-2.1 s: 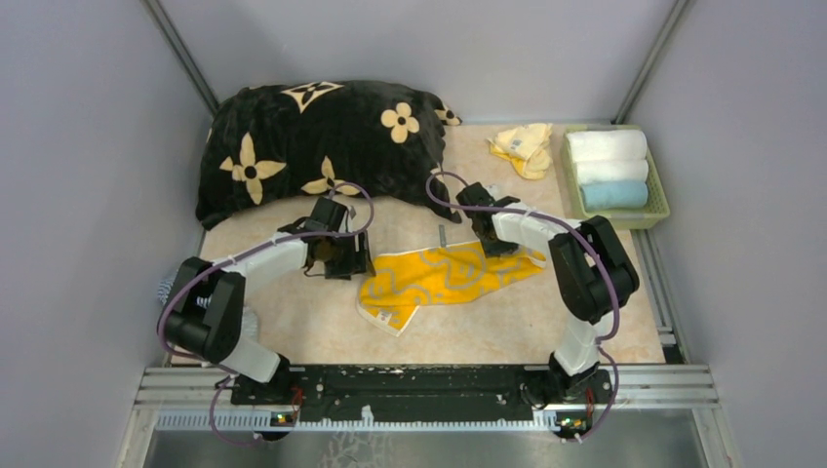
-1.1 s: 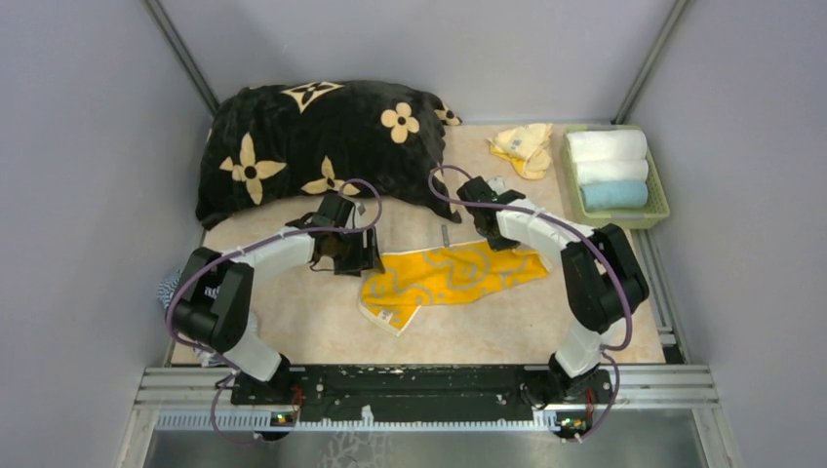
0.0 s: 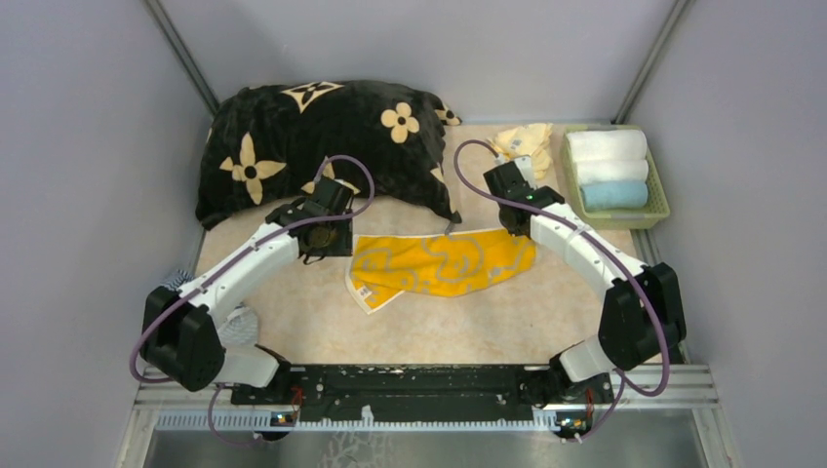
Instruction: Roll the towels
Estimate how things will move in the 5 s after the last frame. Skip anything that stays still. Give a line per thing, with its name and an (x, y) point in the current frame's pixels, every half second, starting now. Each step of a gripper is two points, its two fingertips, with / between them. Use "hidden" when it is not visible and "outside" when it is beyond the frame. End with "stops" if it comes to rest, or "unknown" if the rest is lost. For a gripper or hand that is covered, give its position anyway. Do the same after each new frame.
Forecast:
yellow and grey patterned towel: (435, 265) (435, 265) (435, 265) (435, 265) (420, 247) (399, 221) (402, 272) (419, 264) (423, 256) (425, 262) (425, 267)
robot's left gripper: (326, 251)/(345, 250) (336, 246)/(353, 245) (347, 237)/(358, 238) (356, 236)/(356, 236) (326, 189)/(326, 189) (278, 191)/(278, 191) (295, 228)/(295, 228) (322, 217)/(322, 217) (325, 213)/(325, 213) (324, 225)/(324, 225) (322, 251)/(322, 251)
robot's right gripper: (532, 225)/(533, 225) (528, 228)/(529, 228) (527, 233)/(528, 232) (526, 232)/(527, 232) (532, 202)/(534, 202) (538, 194)/(539, 193) (514, 226)/(515, 226) (514, 221)/(515, 221) (523, 211)/(524, 210) (528, 224)/(529, 224) (528, 241)/(529, 240)

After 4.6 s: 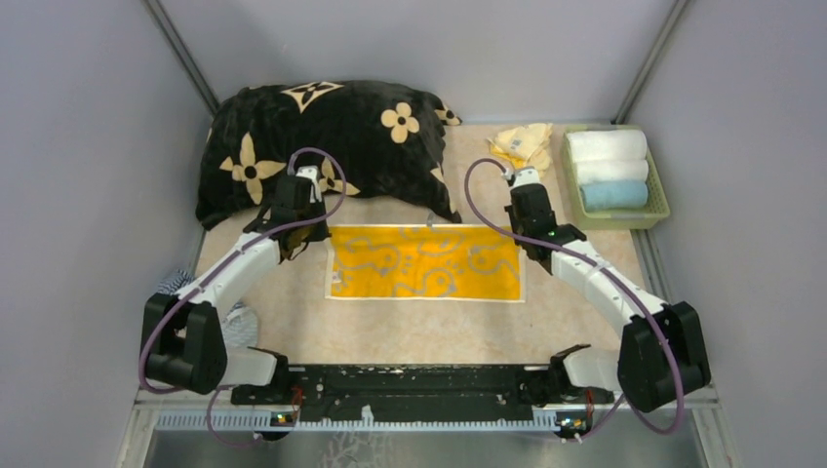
robot's left gripper: (324, 228)/(324, 228) (322, 253)/(322, 253) (317, 257)/(317, 257) (320, 258)/(320, 258) (321, 277)/(323, 276) (308, 276)/(325, 268) (323, 270)/(340, 262) (336, 262)/(346, 258) (327, 255)/(342, 248) (323, 268)/(336, 262) (321, 278)/(334, 273)
robot's right gripper: (529, 227)/(530, 227) (528, 242)/(529, 242) (522, 255)/(523, 254) (524, 251)/(525, 251) (516, 266)/(519, 264) (514, 262)/(523, 252) (497, 257)/(509, 253) (509, 259)/(519, 260) (510, 255)/(519, 257) (496, 268)/(506, 271) (509, 275)/(521, 280)

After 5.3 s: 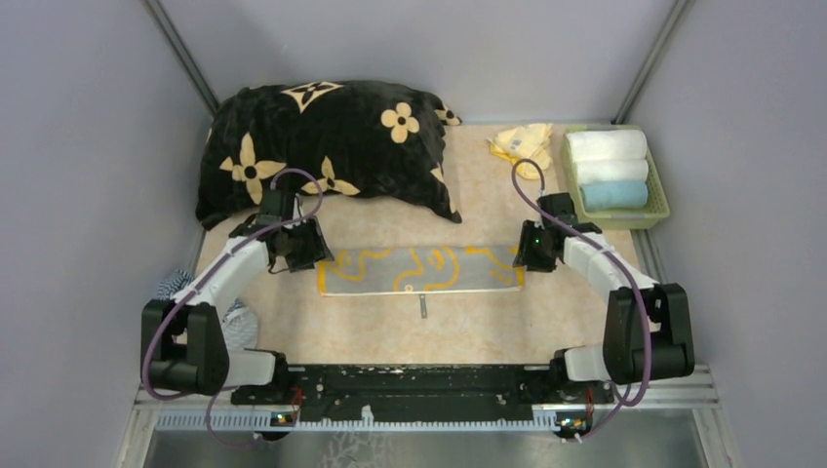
yellow and grey patterned towel: (421, 270) (421, 270) (422, 270) (435, 268) (457, 265) (431, 268) (422, 268) stops
robot's left gripper: (314, 265)/(332, 258) (307, 260)/(326, 254) (308, 261)/(327, 256) (315, 260)/(333, 255) (340, 266)/(356, 259) (354, 273)/(365, 268) (362, 274)/(370, 270) (368, 276)/(372, 274) (359, 277)/(366, 274) (367, 263)/(379, 260) (393, 265)/(396, 265)
robot's right gripper: (515, 265)/(528, 268) (515, 270)/(528, 271) (516, 272)/(519, 272) (541, 267)/(542, 267) (533, 238)/(535, 238) (439, 252)/(441, 252) (389, 259)/(390, 258) (383, 268)/(384, 268) (377, 260)/(395, 257) (441, 261)/(455, 264) (444, 256)/(455, 259)

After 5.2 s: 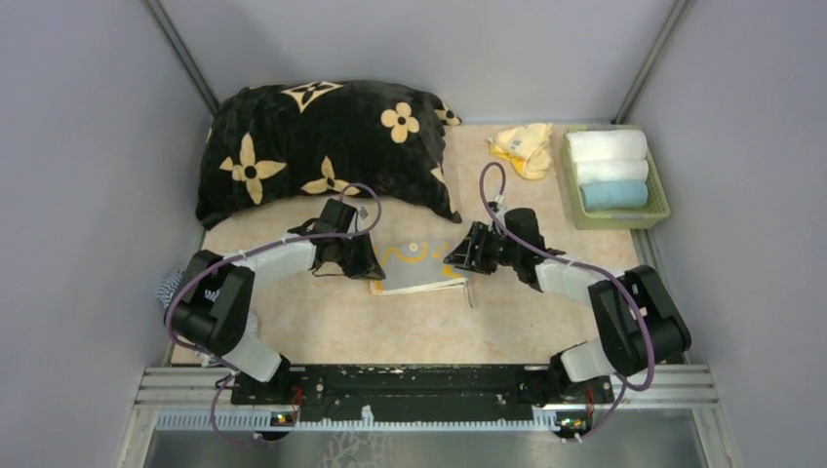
yellow and grey patterned towel: (417, 268) (415, 269) (416, 270) (414, 271) (407, 273) (406, 273) (407, 274) (404, 275) (402, 275) (402, 262) (402, 255)
robot's left gripper: (382, 276)/(384, 276) (371, 282)/(372, 281) (372, 254)/(378, 250) (372, 264)/(375, 261) (362, 244)/(374, 238) (347, 281)/(363, 273) (362, 270)/(374, 263) (377, 231)/(392, 227) (382, 264)/(397, 262) (393, 244)/(408, 243) (356, 248)/(373, 243)
robot's right gripper: (446, 259)/(456, 263) (453, 273)/(460, 278) (446, 233)/(453, 237) (446, 249)/(453, 253) (443, 277)/(452, 279) (449, 245)/(461, 243) (441, 284)/(450, 281) (421, 304)/(432, 299) (412, 301)/(420, 296) (400, 304)/(408, 299) (392, 299)/(401, 289)

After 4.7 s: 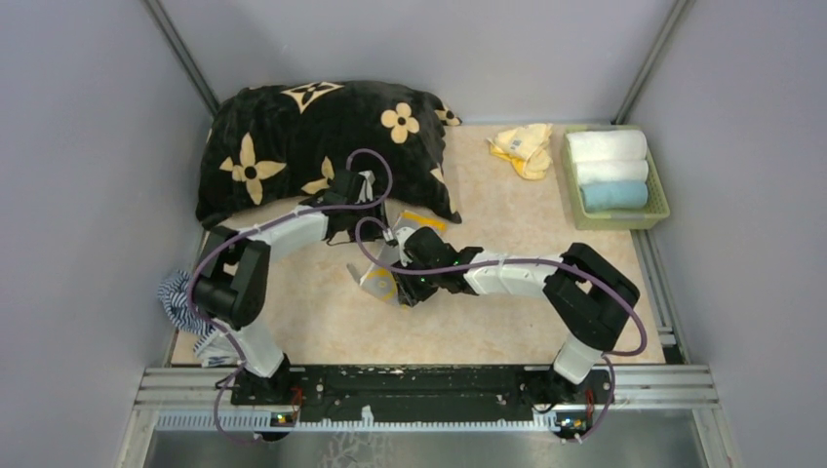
robot's left gripper: (376, 238)/(393, 236) (341, 268)/(358, 259) (340, 296)/(356, 284) (349, 298)/(362, 283) (361, 291)/(367, 283) (356, 288)/(360, 283) (342, 287)/(355, 276) (355, 300)/(368, 289) (362, 291)/(373, 280) (367, 284)/(375, 275) (372, 282)/(378, 273)
robot's right gripper: (399, 299)/(409, 292) (390, 303)/(398, 292) (397, 301)/(400, 297) (392, 301)/(392, 300) (388, 306)/(389, 305) (385, 304)/(386, 304) (395, 295)/(395, 295) (399, 300)/(399, 300) (398, 296)/(399, 296) (401, 281)/(407, 278) (384, 295)/(390, 288)

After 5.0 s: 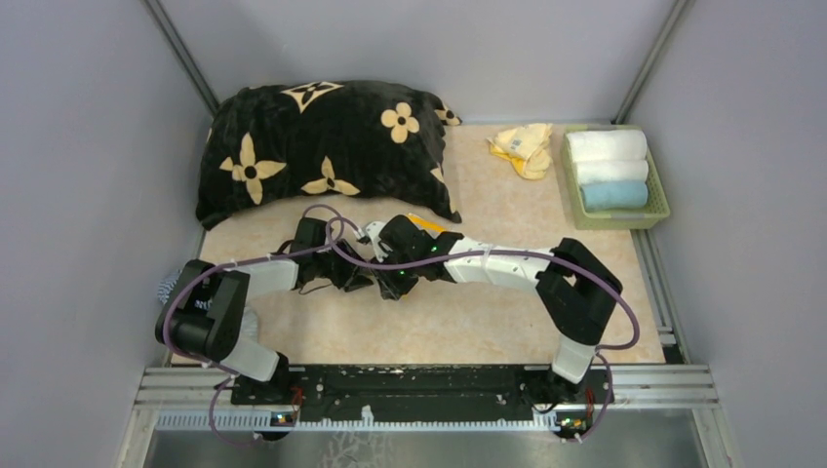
yellow and grey patterned towel: (407, 256) (407, 255) (407, 253) (403, 257) (392, 271) stops
robot's left gripper: (372, 282)/(378, 273) (372, 282)/(378, 274) (371, 282)/(376, 275) (369, 283)/(374, 276) (346, 298)/(357, 283) (353, 301)/(364, 285) (364, 289)/(367, 285) (364, 288)/(365, 286) (364, 288)/(365, 286) (361, 291)/(365, 285) (346, 289)/(359, 272)
robot's right gripper: (384, 295)/(389, 288) (393, 291)/(398, 284) (394, 294)/(400, 285) (394, 291)/(394, 290) (386, 306)/(386, 306) (388, 308)/(389, 307) (391, 304)/(394, 304) (383, 307)/(392, 293) (387, 319)/(392, 306) (387, 311)/(387, 310) (377, 299)/(378, 298)

